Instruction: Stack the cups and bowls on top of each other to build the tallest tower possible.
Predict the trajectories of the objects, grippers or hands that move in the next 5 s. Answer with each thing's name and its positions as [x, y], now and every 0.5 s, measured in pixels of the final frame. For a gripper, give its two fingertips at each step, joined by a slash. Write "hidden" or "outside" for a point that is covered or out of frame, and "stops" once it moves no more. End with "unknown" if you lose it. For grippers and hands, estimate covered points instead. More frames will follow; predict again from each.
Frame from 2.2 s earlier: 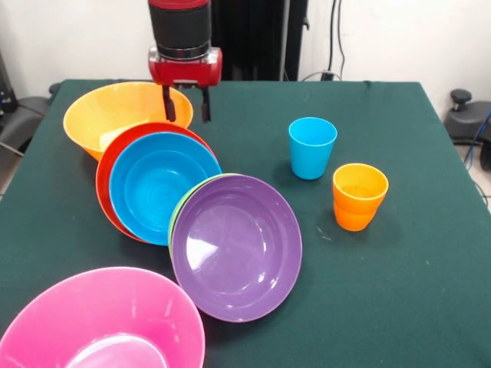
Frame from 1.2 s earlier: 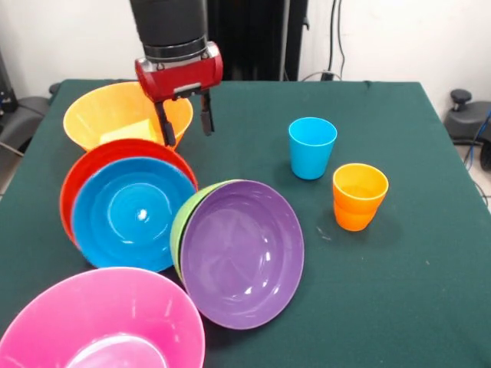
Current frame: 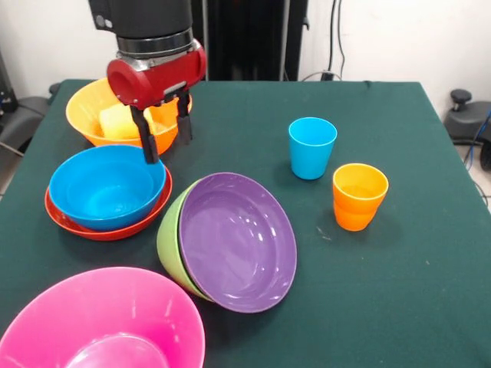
gripper: [187, 143]/[164, 157] [163, 161]/[135, 175] [157, 175]/[129, 189] [156, 173]/[127, 188] [144, 168]/[115, 182] [145, 162]/[115, 173] [159, 152]/[129, 162] [166, 153]/[136, 163] [170, 161]/[140, 170] [181, 161]/[153, 170] [179, 159]/[152, 167]

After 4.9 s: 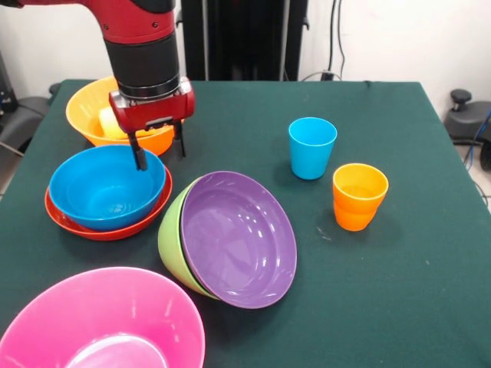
blue bowl: [107, 187] [107, 187] [112, 186] [116, 185] stops
gripper: [179, 159]/[152, 167] [162, 163]/[134, 170] [156, 169]/[129, 174] [159, 170]/[132, 175] [164, 169]/[136, 174] [154, 160]/[124, 164] [156, 156]/[124, 160] [174, 153]/[144, 158] [196, 151]/[168, 157] [204, 152]/[176, 158] [199, 151]/[171, 156]

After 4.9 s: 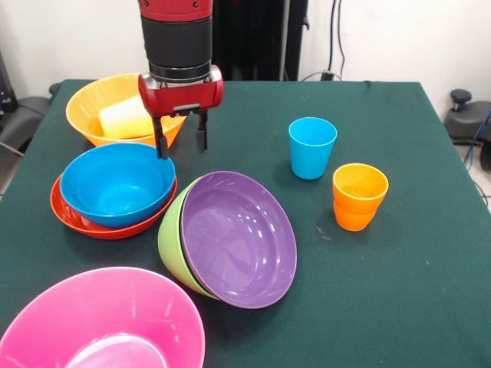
gripper: [202, 152]/[174, 158] [194, 150]/[166, 155] [180, 151]/[152, 155] [178, 159]/[151, 163] [182, 162]/[155, 167] [181, 162]/[154, 167] [182, 169]/[156, 173] [189, 172]/[164, 177] [189, 175]/[163, 180] [181, 176]/[156, 181] [177, 175]/[152, 179]

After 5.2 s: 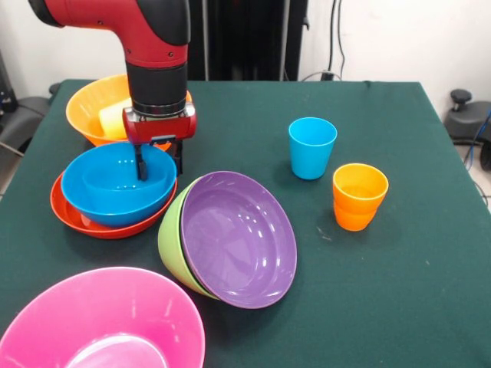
red bowl: [114, 198] [114, 198] [114, 198] [111, 199] [101, 204] [96, 204] [89, 202] [78, 193] [65, 190] [40, 174] [18, 144]
blue bowl: [119, 184] [119, 184] [119, 184] [117, 184] [107, 184] [100, 183] [90, 180] [79, 169] [66, 164] [42, 148] [19, 118]
gripper: [177, 175]/[151, 179] [170, 174]/[144, 178] [168, 175]/[142, 179] [168, 176]/[142, 179] [159, 184]/[150, 185] [158, 185]/[150, 186] [148, 179]/[144, 179] [141, 169]/[138, 169] [129, 166]/[125, 167] [111, 156]/[107, 156] [79, 123]/[75, 122]

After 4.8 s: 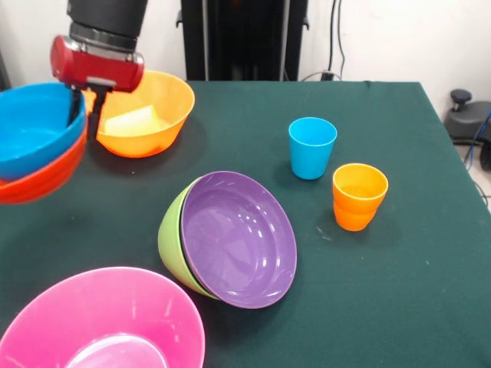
yellow cup: [133, 123] [133, 123] [133, 123] [133, 123] [133, 123] [133, 123] [133, 123] [133, 123] hidden hidden [143, 123]
red bowl: [20, 157] [15, 124] [54, 113] [74, 97] [88, 74] [106, 83] [109, 92] [110, 98] [122, 102] [130, 101] [123, 95]
blue bowl: [21, 132] [17, 97] [60, 87] [80, 71] [94, 50] [112, 58] [116, 66] [116, 74] [127, 82] [129, 85] [112, 87]
gripper: [88, 138]/[85, 138] [84, 107]/[81, 106] [118, 97]/[115, 96] [141, 85]/[138, 84] [149, 64]/[146, 64] [169, 71]/[166, 70] [170, 82]/[167, 81] [168, 88]/[165, 87] [177, 94]/[175, 93] [188, 95]/[163, 90] [167, 81]/[140, 73]

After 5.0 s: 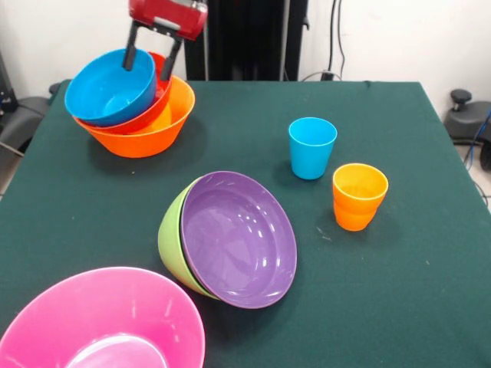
gripper: [170, 83]/[143, 75] [143, 69]/[114, 59] [145, 77]/[114, 70] [130, 112]/[95, 106] [186, 146]/[147, 142] [229, 164]/[189, 160] [173, 199]/[132, 194] [122, 214]/[84, 208] [125, 191]/[90, 185] [146, 193]/[109, 185] [182, 202]/[146, 195]

